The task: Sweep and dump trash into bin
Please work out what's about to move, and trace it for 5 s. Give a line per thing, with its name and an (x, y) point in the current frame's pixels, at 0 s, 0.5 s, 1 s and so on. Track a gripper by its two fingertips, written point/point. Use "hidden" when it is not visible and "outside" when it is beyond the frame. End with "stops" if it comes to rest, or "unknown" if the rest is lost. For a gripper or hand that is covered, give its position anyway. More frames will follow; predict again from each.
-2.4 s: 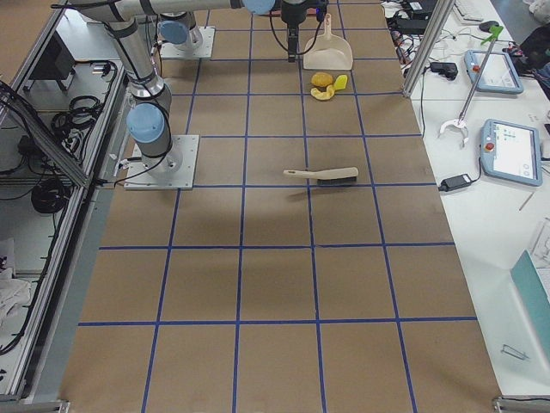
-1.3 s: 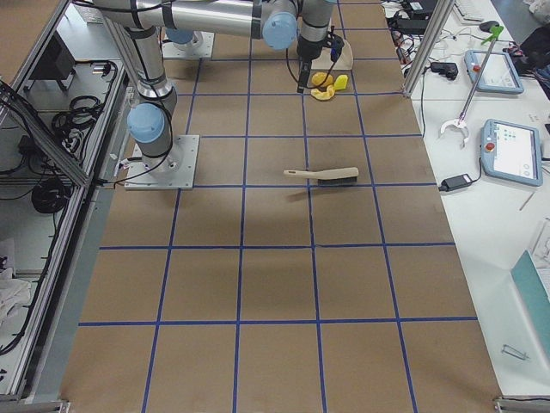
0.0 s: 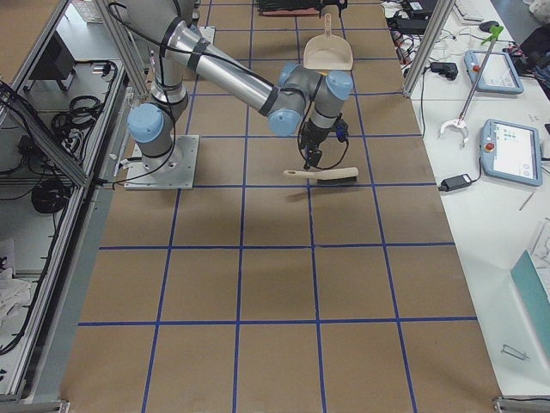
beige hand brush with black bristles: (327, 176) (327, 176) (327, 176) (327, 175) (327, 174) (327, 173) (325, 157) (323, 140) (320, 119) (318, 109) (316, 101)
robot's left gripper: (340, 16)/(322, 17) (337, 22)/(319, 22) (337, 25)/(319, 25) (335, 27)/(318, 27) (332, 29)/(320, 29) (328, 30)/(324, 30) stops
robot's right gripper: (301, 151)/(306, 169) (295, 160)/(300, 178) (290, 166)/(294, 184) (290, 170)/(293, 182) (292, 174)/(293, 179) (291, 171)/(292, 177) (288, 159)/(289, 164) (287, 134)/(288, 139) (286, 114)/(286, 117) (286, 104)/(286, 107) (285, 94)/(285, 97)

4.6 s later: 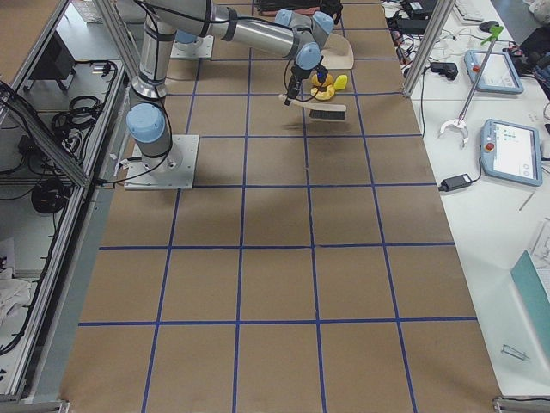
beige hand brush with black bristles: (317, 108) (316, 100) (315, 97) (315, 95) (315, 92) (314, 89) (313, 86) (313, 82) (314, 79) (314, 75) (314, 72)
orange-brown potato: (322, 80) (322, 80) (322, 80) (322, 80) (322, 80) (323, 76) (325, 71) (326, 67) (327, 66) (326, 63) (325, 60)
curved yellow peel: (323, 94) (323, 94) (323, 93) (323, 92) (323, 91) (324, 88) (324, 84) (325, 81) (325, 77) hidden hidden
robot's right gripper: (286, 102)/(286, 105) (285, 93)/(285, 95) (285, 90)/(285, 93) (284, 90)/(285, 93) (286, 86)/(286, 88) (285, 81)/(284, 84) (284, 77)/(284, 80) (285, 75)/(284, 78) (287, 73)/(286, 75) stops

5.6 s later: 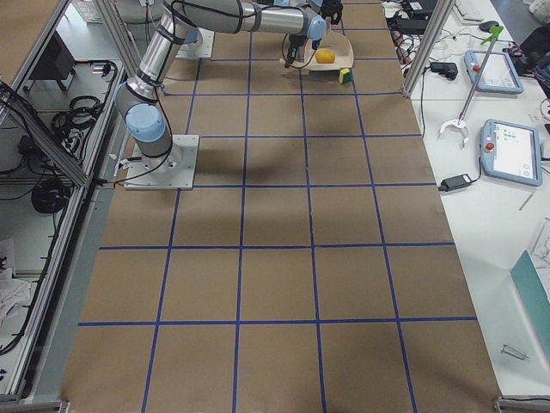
beige hand brush with black bristles: (314, 68) (313, 65) (313, 61) (313, 57) (314, 53) (314, 48) (315, 43) (319, 47) (325, 56) (331, 65) (336, 72)
orange-brown potato: (325, 57) (325, 54) (325, 50) (326, 46) (328, 42) (328, 40) (328, 39) (328, 39) (328, 40) (328, 41) hidden
robot's right gripper: (287, 65)/(287, 68) (287, 61)/(287, 65) (286, 56)/(285, 60) (285, 50)/(285, 54) (286, 46)/(285, 50) (286, 40)/(285, 45) (285, 34)/(284, 38) (286, 32)/(285, 36) (290, 45)/(289, 49) (299, 59)/(299, 63) (310, 76)/(310, 79)

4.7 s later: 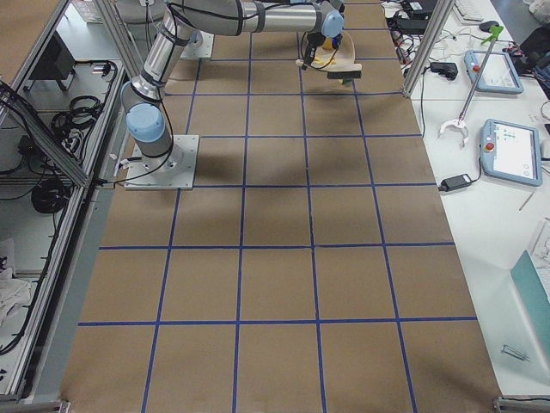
beige hand brush with black bristles: (334, 69) (338, 75) (342, 81) (341, 83) (335, 80) (330, 75) (326, 70) (323, 64) (321, 59) (322, 56) (322, 52)
yellow and green sponge: (345, 76) (345, 76) (345, 76) (345, 75) (345, 74) (341, 70) (337, 65) (337, 60) (336, 56) hidden hidden
robot's right gripper: (304, 67)/(304, 70) (313, 82)/(314, 85) (316, 86)/(318, 89) (311, 82)/(312, 86) (306, 77)/(307, 80) (300, 71)/(300, 75) (296, 67)/(296, 71) (293, 62)/(293, 66) (293, 55)/(293, 59) (293, 49)/(292, 54) (293, 46)/(292, 50)

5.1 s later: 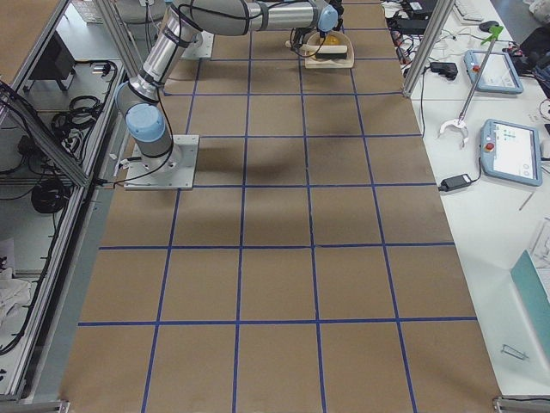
beige hand brush with black bristles: (322, 51) (323, 52) (326, 73) (329, 96) (332, 120) (333, 139) (333, 158) (333, 169) (333, 174) stops
beige dustpan: (330, 47) (330, 47) (331, 40) (333, 32) (334, 24) hidden hidden hidden hidden hidden hidden
orange-brown potato: (329, 42) (329, 42) (329, 36) (330, 29) (330, 23) hidden hidden hidden hidden hidden hidden
yellow and green sponge: hidden (335, 61) (337, 53) (338, 44) (340, 35) hidden hidden hidden hidden hidden hidden
robot's left gripper: (328, 38)/(327, 38) (328, 39)/(326, 39) (329, 39)/(327, 39) (328, 37)/(327, 37) (327, 24)/(326, 24) outside outside outside outside outside outside
robot's right gripper: (293, 46)/(293, 50) (294, 49)/(294, 53) (300, 61)/(299, 65) (299, 84)/(298, 88) (298, 112)/(298, 116) (294, 145)/(295, 150) (297, 158)/(298, 163) (299, 167)/(300, 173) (298, 170)/(298, 175) (298, 169)/(299, 177) (303, 167)/(305, 181)

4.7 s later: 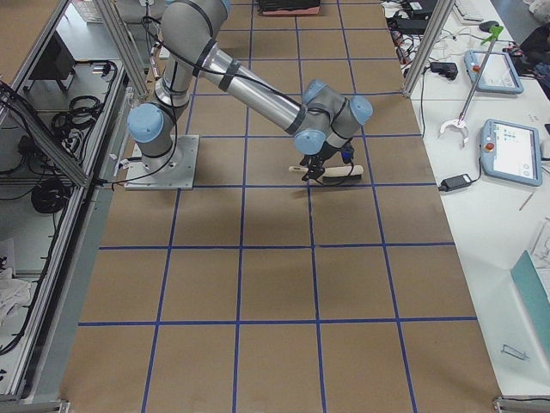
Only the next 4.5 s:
robot's left gripper: outside outside outside outside outside outside outside outside (327, 4)/(325, 4) (329, 26)/(328, 26)
robot's right gripper: (301, 169)/(302, 179) (303, 166)/(305, 181) (308, 154)/(310, 172) (306, 116)/(308, 136) (302, 79)/(302, 97) (298, 50)/(295, 68) (294, 41)/(293, 59) (293, 41)/(294, 59) (294, 46)/(295, 62) (296, 45)/(297, 62)

